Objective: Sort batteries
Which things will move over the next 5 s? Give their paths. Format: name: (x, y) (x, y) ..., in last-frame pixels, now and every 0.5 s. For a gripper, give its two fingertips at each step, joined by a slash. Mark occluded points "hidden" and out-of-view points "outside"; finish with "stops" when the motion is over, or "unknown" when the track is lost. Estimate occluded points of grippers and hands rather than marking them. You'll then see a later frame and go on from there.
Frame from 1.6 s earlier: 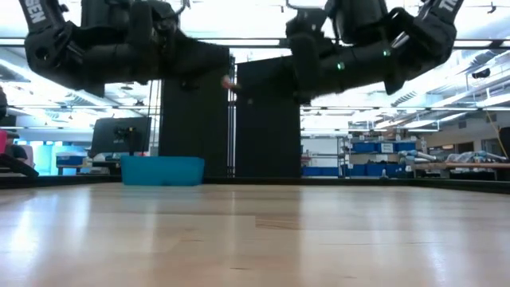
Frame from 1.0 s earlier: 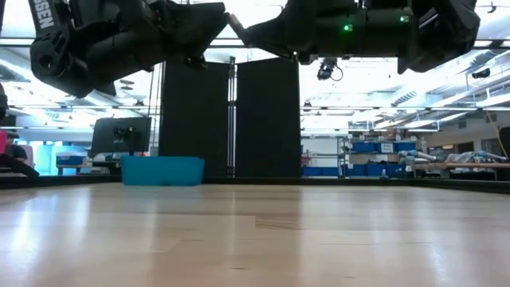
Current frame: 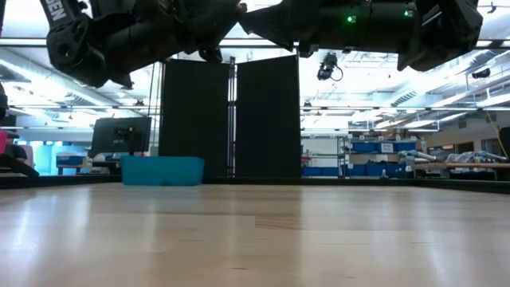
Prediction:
battery: (241, 10) (236, 9) (231, 8) hidden hidden hidden hidden hidden hidden hidden hidden
robot's left gripper: (243, 5)/outside outside outside (189, 33)/(184, 29) outside outside outside outside outside outside outside
robot's right gripper: (242, 21)/(244, 24) (242, 18)/(244, 21) (240, 44)/(248, 48) (250, 109)/(254, 106) (251, 118)/(251, 117) stops

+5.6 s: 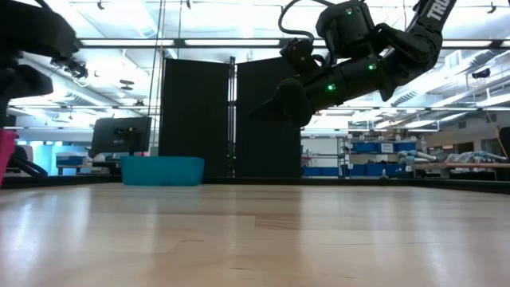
robot's left gripper: outside outside (43, 75)/(43, 74) (130, 62)/(130, 62) (181, 54)/(181, 54) (186, 49)/(186, 49) (176, 62)/(176, 62) (157, 80)/(157, 80) (137, 73)/(137, 73) (137, 68)/(137, 68) (141, 87)/(141, 86)
robot's right gripper: (249, 116)/(249, 116) (249, 116)/(249, 116) (249, 117)/(249, 117) (244, 113)/(244, 113) (256, 109)/(256, 109) (307, 104)/(307, 104) (345, 106)/(345, 106) (363, 116)/(363, 116) (380, 112)/(380, 112) (390, 99)/(390, 99) (388, 97)/(388, 97)

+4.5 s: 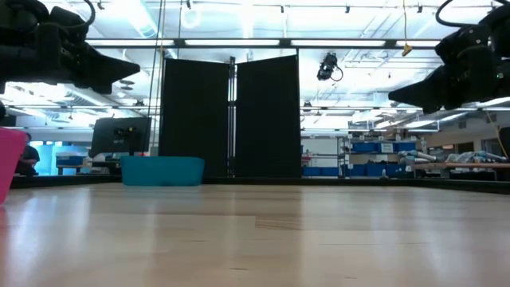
robot's left gripper: (137, 68)/(137, 68) (141, 87)/(141, 86) stops

